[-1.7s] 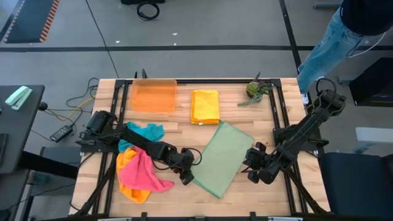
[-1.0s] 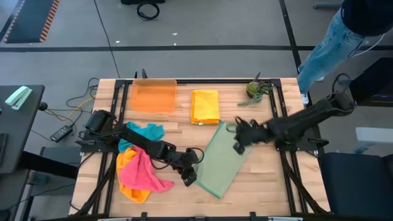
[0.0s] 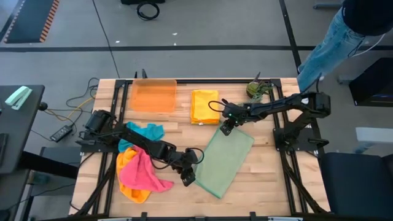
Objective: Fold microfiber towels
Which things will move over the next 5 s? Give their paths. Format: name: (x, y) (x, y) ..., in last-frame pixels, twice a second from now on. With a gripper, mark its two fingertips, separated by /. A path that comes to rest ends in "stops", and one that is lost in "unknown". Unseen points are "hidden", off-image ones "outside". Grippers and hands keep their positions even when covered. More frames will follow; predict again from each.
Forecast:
robot's left gripper: (195, 176)/(195, 176) (194, 176)/(194, 176) (194, 175)/(194, 176) (194, 175)/(194, 176) (194, 175)/(195, 176) (198, 183)/(198, 183) (193, 183)/(193, 183) (187, 178)/(189, 181) (198, 171)/(198, 175) (198, 175)/(198, 175) (197, 176)/(197, 176)
robot's right gripper: (223, 126)/(227, 122) (225, 123)/(226, 122) (223, 126)/(228, 122) (224, 126)/(227, 123) (225, 124)/(226, 123) (225, 124)/(226, 123) (221, 126)/(222, 125) (220, 128)/(222, 125) (236, 147)/(239, 142) (228, 178)/(228, 178) (223, 197)/(223, 197)

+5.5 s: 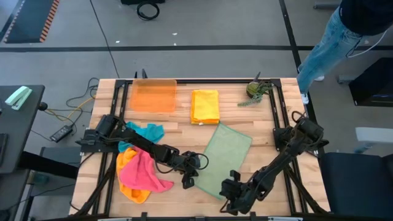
green microfiber towel: (220, 161) (221, 162) (221, 163) (217, 167) (214, 172) stops
robot's left gripper: (197, 176)/(197, 176) (197, 176)/(197, 176) (197, 176)/(197, 177) (193, 190)/(193, 190) (197, 187)/(197, 189) (186, 198)/(182, 202) (189, 197)/(182, 201) (189, 195)/(185, 198) (189, 193)/(186, 195) stops
robot's right gripper: (220, 194)/(220, 194) (225, 197)/(225, 197) (229, 198)/(229, 198) (238, 159)/(238, 159) (230, 179)/(230, 179) (225, 204)/(225, 203) (224, 208)/(224, 206) (227, 216)/(225, 209) (225, 218)/(222, 211) (224, 217)/(222, 210) (224, 211)/(224, 209)

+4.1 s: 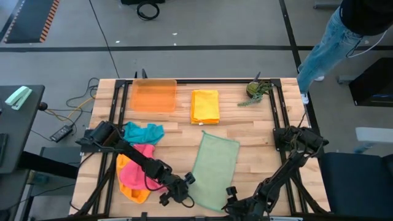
robot's left gripper: (188, 194)/(186, 195) (188, 194)/(186, 195) (188, 195)/(188, 195) (193, 194)/(193, 194) (192, 193)/(192, 193) (194, 201)/(194, 201) (196, 199)/(190, 207) (196, 198)/(193, 205) (196, 195)/(194, 200) (194, 196)/(194, 196) (192, 198)/(192, 199)
robot's right gripper: (224, 217)/(222, 210) (224, 216)/(222, 209) (225, 210)/(225, 210) (227, 200)/(227, 200) (229, 199)/(229, 199) (231, 197)/(231, 197) (230, 193)/(230, 193) (229, 192)/(229, 192) (229, 192)/(229, 192) (228, 194)/(228, 194) (233, 200)/(233, 200)

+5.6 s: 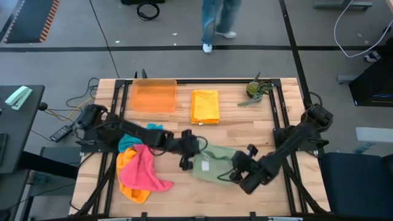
robot's left gripper: (199, 155)/(199, 155) (201, 145)/(201, 147) (201, 144)/(201, 150) (202, 166)/(202, 167) (207, 186)/(207, 188) (208, 163)/(208, 164) (203, 167)/(203, 167) (206, 169)/(205, 170) (199, 171)/(199, 171) (213, 164)/(213, 164) (216, 153)/(216, 154)
robot's right gripper: (232, 160)/(232, 160) (235, 152)/(235, 152) (231, 155)/(236, 148) (224, 178)/(224, 177) (237, 156)/(237, 156) (219, 170)/(219, 170) (233, 173)/(233, 173) (228, 173)/(228, 173) (237, 165)/(237, 165) (230, 171)/(230, 171) (228, 186)/(228, 186)

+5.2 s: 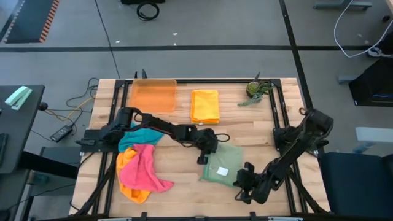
green microfiber towel: (222, 165) (222, 163) (222, 163) (222, 161) (222, 161) (222, 161) (222, 161) (222, 161) (218, 158) (210, 138) (205, 120)
robot's left gripper: (215, 151)/(214, 151) (216, 148)/(216, 148) (213, 143)/(213, 143) (213, 135)/(213, 135) (205, 143)/(206, 145) (205, 142)/(211, 149) (208, 142)/(213, 149) (209, 145)/(211, 147) (208, 144)/(209, 144) (199, 128)/(199, 129) (195, 113)/(196, 114)
robot's right gripper: (234, 184)/(234, 184) (241, 163)/(241, 161) (238, 150)/(239, 149) (237, 147)/(237, 146) (238, 148)/(239, 146) (240, 150)/(245, 146) (237, 149)/(242, 146) (237, 146)/(239, 145) (231, 142)/(231, 142) (221, 124)/(221, 124) (218, 108)/(218, 108)

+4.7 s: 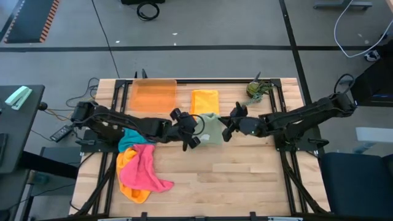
green microfiber towel: (207, 129) (204, 114) (203, 107) (203, 105) (204, 102) (206, 101) (205, 102) (204, 105) stops
robot's left gripper: (197, 123)/(197, 124) (194, 105)/(194, 105) (192, 95)/(193, 95) (191, 90)/(192, 91) (185, 86)/(188, 89) (195, 97)/(198, 103) (197, 106)/(198, 110) (195, 118)/(196, 122) (193, 113)/(194, 116) (173, 141)/(173, 145) (151, 133)/(151, 136)
robot's right gripper: (219, 118)/(219, 118) (219, 102)/(219, 102) (219, 94)/(219, 94) (220, 89)/(220, 89) (221, 88)/(221, 88) (219, 87)/(223, 85) (216, 96)/(218, 94) (214, 105)/(214, 105) (214, 112)/(214, 112) (214, 142)/(214, 142) (217, 154)/(217, 154)

